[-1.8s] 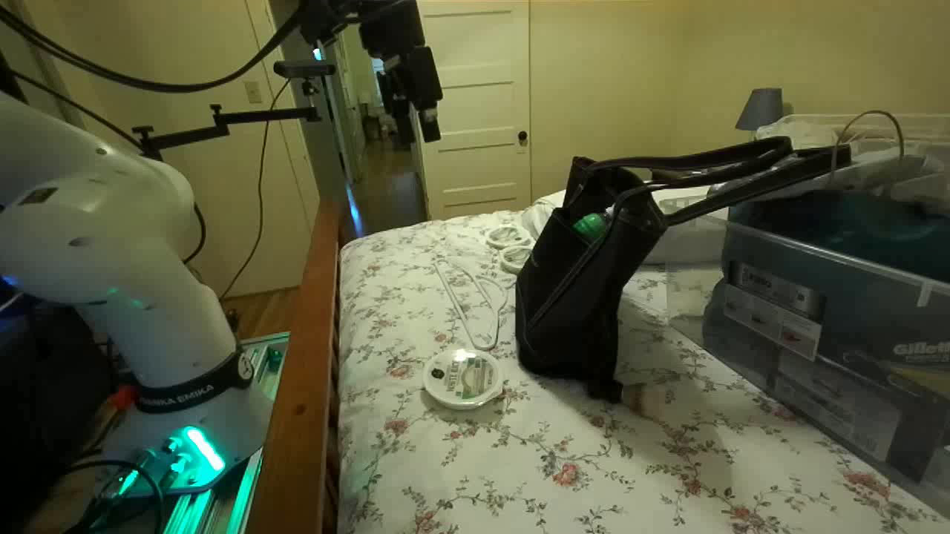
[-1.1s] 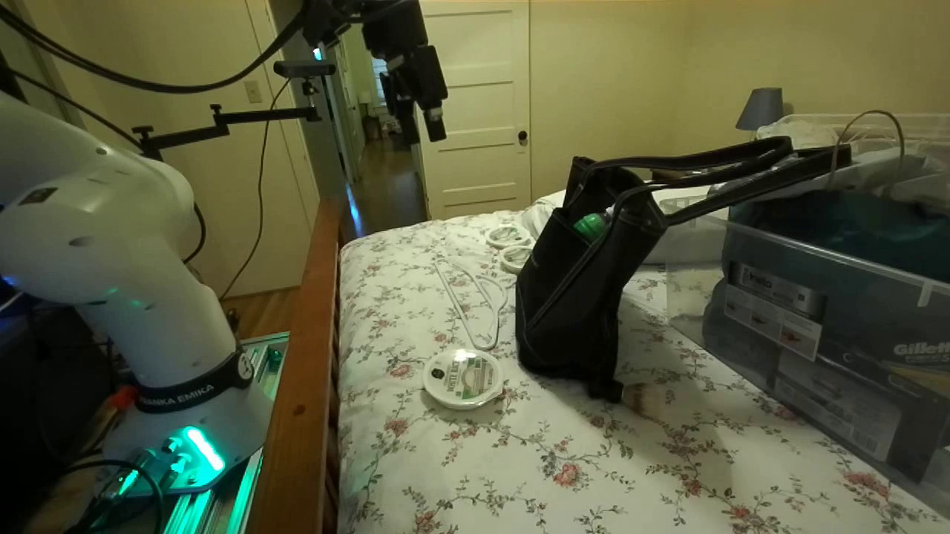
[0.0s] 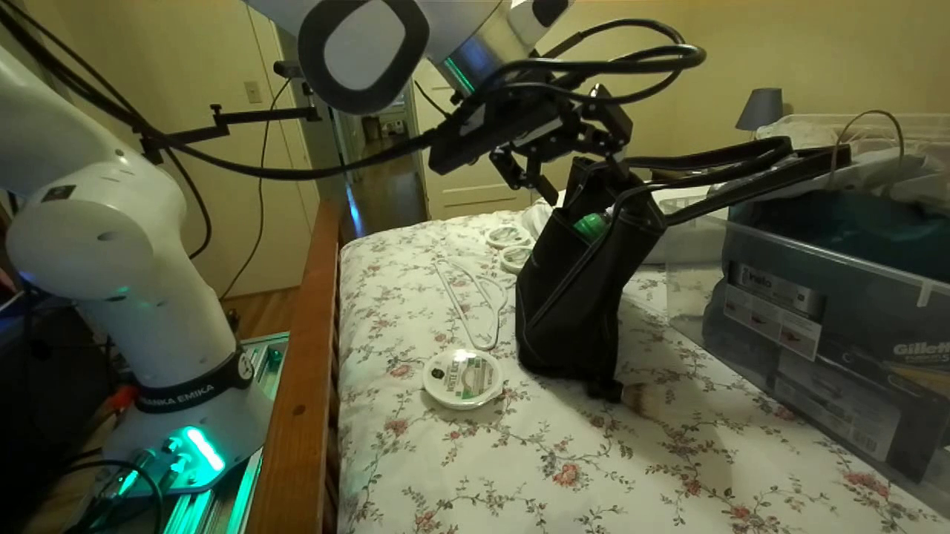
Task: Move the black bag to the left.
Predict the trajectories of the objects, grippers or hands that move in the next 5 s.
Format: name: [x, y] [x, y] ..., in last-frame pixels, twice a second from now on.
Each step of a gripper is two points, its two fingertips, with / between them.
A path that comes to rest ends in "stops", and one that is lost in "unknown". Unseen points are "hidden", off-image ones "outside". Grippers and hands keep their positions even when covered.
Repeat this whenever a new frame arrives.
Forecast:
black tote bag: [591, 267] [591, 267] [591, 267] [591, 267] [591, 267] [595, 264] [594, 255] [594, 243] [591, 231] [563, 214] [530, 202]
gripper: [621, 177]/[557, 200] [626, 174]/[562, 197] [651, 200]/[585, 221] [686, 224]/[618, 242] [684, 245]/[639, 252] [670, 241]/[659, 241] [652, 215]/[643, 216] [640, 137]/[631, 137] [634, 137]/[626, 137] [573, 111]/[567, 109] [501, 104]/[497, 102]

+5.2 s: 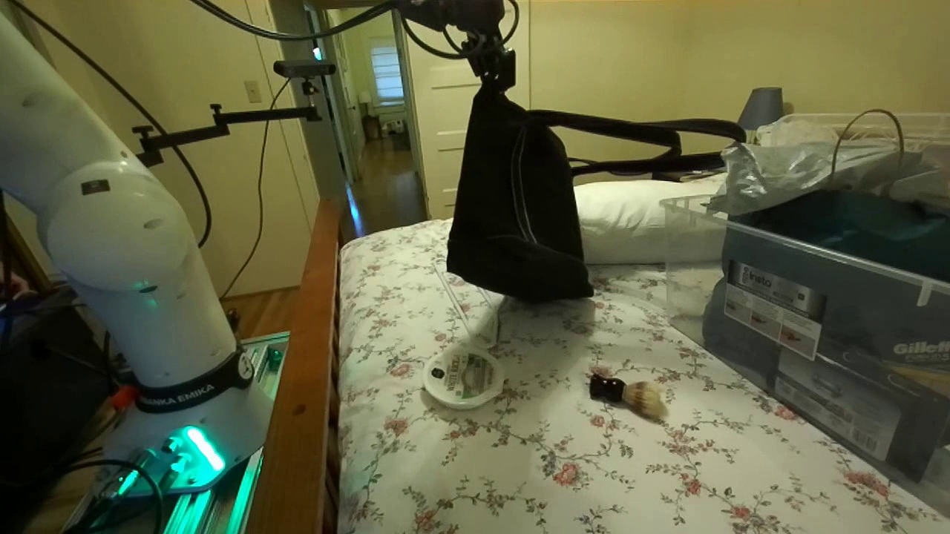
black tote bag: [518, 199] [501, 184] [483, 169] [471, 153] [480, 130] [490, 107] [499, 102] [489, 125] [470, 149] [460, 161] [452, 170]
gripper: [500, 106]/[496, 104] [497, 108]/[494, 106] [463, 84]/[461, 81] [471, 50]/[468, 48] [484, 20]/[479, 20] [490, 2]/[485, 4] outside [473, 34]/[468, 36] [459, 70]/[454, 72] [462, 75]/[458, 77] [434, 92]/[430, 95]

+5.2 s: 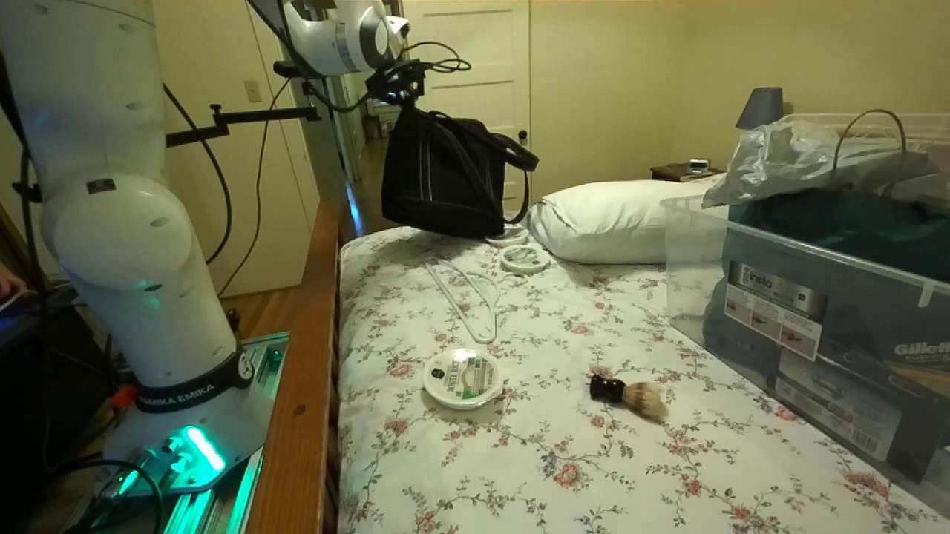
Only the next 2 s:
black tote bag: [448, 174] [438, 190] stops
gripper: [413, 107]/[409, 109] [394, 148]/[380, 150] [420, 130]/[390, 130] [416, 117]/[385, 116] [417, 125]/[386, 128]

